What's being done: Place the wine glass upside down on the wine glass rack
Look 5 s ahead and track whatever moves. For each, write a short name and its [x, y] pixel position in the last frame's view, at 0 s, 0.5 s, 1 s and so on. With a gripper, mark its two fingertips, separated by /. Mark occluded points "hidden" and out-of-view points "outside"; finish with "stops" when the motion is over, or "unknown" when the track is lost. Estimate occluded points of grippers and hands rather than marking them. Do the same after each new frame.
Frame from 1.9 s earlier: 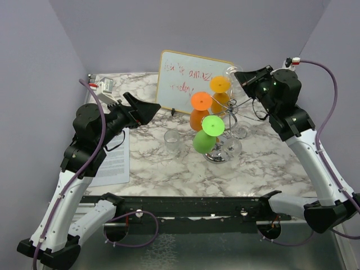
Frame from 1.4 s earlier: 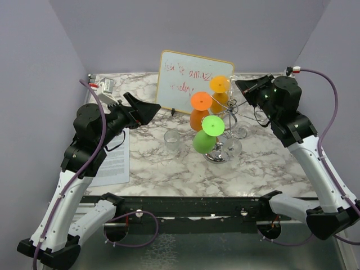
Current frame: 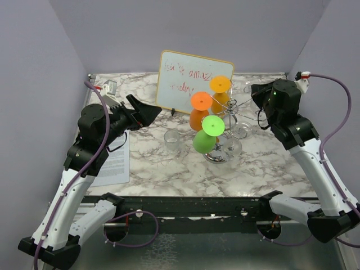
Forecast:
clear wine glass: [253, 99] [243, 101] stops
clear ribbed goblet: [173, 142] [173, 142] [173, 142] [173, 142] [173, 142] [173, 142] [173, 142] [164, 116] [154, 83] [161, 55] [160, 48]
robot's left gripper: [148, 111]/[161, 108] [148, 112]/[161, 108] [149, 114]/[162, 111] [150, 123]/[164, 119] [157, 134]/[167, 130] [165, 138]/[169, 137] [166, 139]/[166, 139] [150, 118]/[150, 118] [142, 85]/[142, 85] [152, 61]/[152, 61] [148, 55]/[148, 55]
robot's right gripper: [256, 86]/[256, 86] [253, 84]/[256, 88] [253, 81]/[260, 90] [257, 83]/[264, 91] [269, 94]/[278, 100] [267, 93]/[277, 99] [263, 93]/[273, 98] [242, 87]/[252, 91] [220, 75]/[227, 79] [192, 59]/[195, 68] [164, 52]/[166, 69]

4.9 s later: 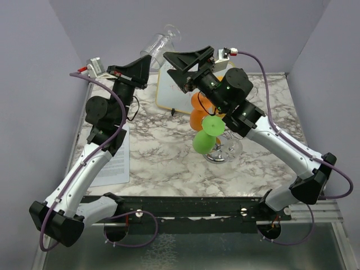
clear ribbed goblet: [160, 47] [159, 52] [159, 54] [158, 53] [162, 53] [193, 42] [237, 29] [276, 65] hidden hidden [275, 109]
robot's left gripper: [148, 54]/[148, 54] [149, 59]/[149, 59] [148, 61]/[148, 61] [147, 60]/[147, 60] [142, 63]/[150, 62] [130, 74]/[144, 72] [152, 81]/[168, 81] [160, 85]/[175, 85] [165, 88]/[179, 87] [175, 87]/[188, 87] [178, 92]/[189, 94]
robot's right gripper: [167, 53]/[170, 69] [161, 44]/[161, 62] [156, 43]/[156, 60] [150, 46]/[154, 60] [150, 51]/[156, 60] [163, 45]/[178, 42] [223, 34]/[246, 27] [266, 68]/[290, 67] [282, 73]/[304, 74] [286, 106]/[304, 109] [261, 112]/[277, 111]

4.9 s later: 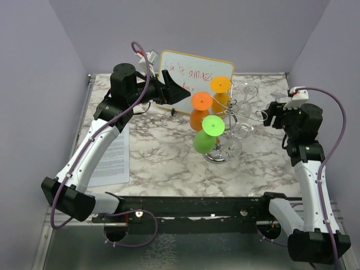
clear wine glass: [244, 102] [246, 104] [246, 106] [248, 106] [248, 107] [250, 108] [247, 107] [248, 108] stops
clear ribbed goblet: [277, 107] [271, 113] [271, 116] [266, 123] [258, 127] [254, 127] [254, 131] [256, 132] [259, 134] [261, 133] [259, 130]
robot's right gripper: [265, 111]/[281, 110] [258, 118]/[273, 116] [258, 119]/[274, 117] [256, 125]/[271, 121] [246, 130]/[258, 124] [242, 134]/[254, 125] [243, 137]/[255, 127] [245, 139]/[258, 128] [248, 139]/[262, 130] [251, 137]/[266, 129] [249, 135]/[264, 127]

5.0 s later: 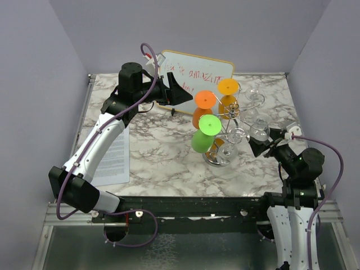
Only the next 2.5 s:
robot's left gripper: [181, 96]/[192, 97] [181, 96]/[192, 97] [180, 96]/[191, 97] [175, 92]/[188, 94] [150, 89]/[168, 93] [113, 106]/[137, 107]
robot's right gripper: [249, 135]/[264, 127] [246, 136]/[265, 126] [251, 139]/[271, 130] [261, 141]/[286, 132] [311, 104]/[338, 114] [322, 110]/[345, 127]

